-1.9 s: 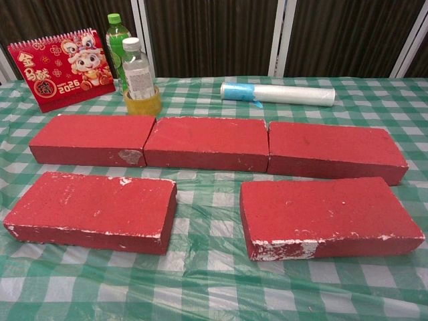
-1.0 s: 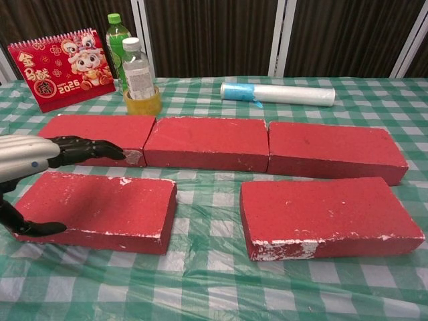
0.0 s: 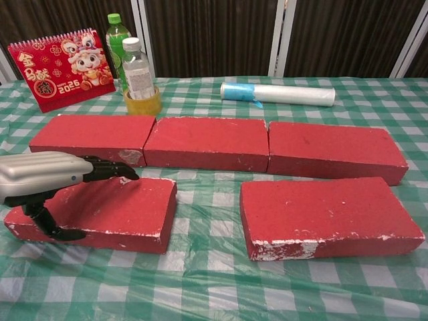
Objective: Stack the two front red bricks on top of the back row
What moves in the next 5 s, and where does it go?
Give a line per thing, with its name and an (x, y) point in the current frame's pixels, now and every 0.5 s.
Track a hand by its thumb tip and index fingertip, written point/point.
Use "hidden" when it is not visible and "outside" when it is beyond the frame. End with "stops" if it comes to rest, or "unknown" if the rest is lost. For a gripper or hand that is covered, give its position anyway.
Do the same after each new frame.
red brick with chipped edges: (95, 210) (91, 207) (89, 185) (111, 136) (144, 112) (164, 112) (162, 114) (157, 118) (154, 121) stops
left robot hand: (86, 235)/(139, 179) (82, 233)/(134, 178) (80, 211)/(132, 151) (104, 159)/(147, 100) (140, 131)/(174, 78) (161, 129)/(193, 82) (160, 131)/(193, 85) (155, 134)/(188, 89) (152, 136)/(185, 92) (151, 135)/(185, 93) (135, 139)/(171, 94)

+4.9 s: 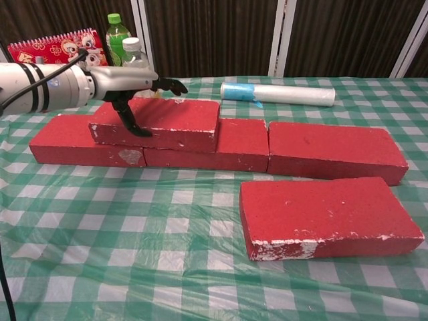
red brick with large white patch: (326, 217) (326, 217) (326, 217) (324, 217) (329, 217) (334, 164) (324, 110) (309, 108) (294, 123) (284, 125) (278, 124)
left robot hand: (152, 134)/(188, 92) (63, 159)/(101, 103) (11, 182)/(30, 115) outside outside outside outside (0, 193)/(3, 124) stops
right robot hand: outside (427, 231)/(395, 154) (391, 246)/(351, 166) (346, 253)/(307, 176) (333, 250)/(298, 179) (335, 195)/(306, 126) (322, 135)/(307, 76) (307, 128)/(293, 78) (293, 143)/(276, 95) (282, 144)/(267, 98) (276, 144)/(262, 98)

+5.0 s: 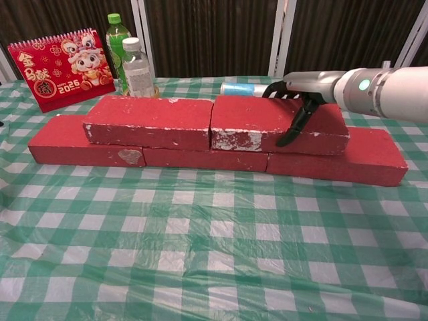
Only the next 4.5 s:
right robot hand: (276, 144)/(262, 98) (276, 147)/(261, 100) (275, 147)/(260, 96) (278, 148)/(260, 98) (281, 145)/(264, 95) (364, 139)/(342, 91) (384, 156)/(361, 114) (362, 170)/(341, 128) (361, 169)/(337, 122) outside

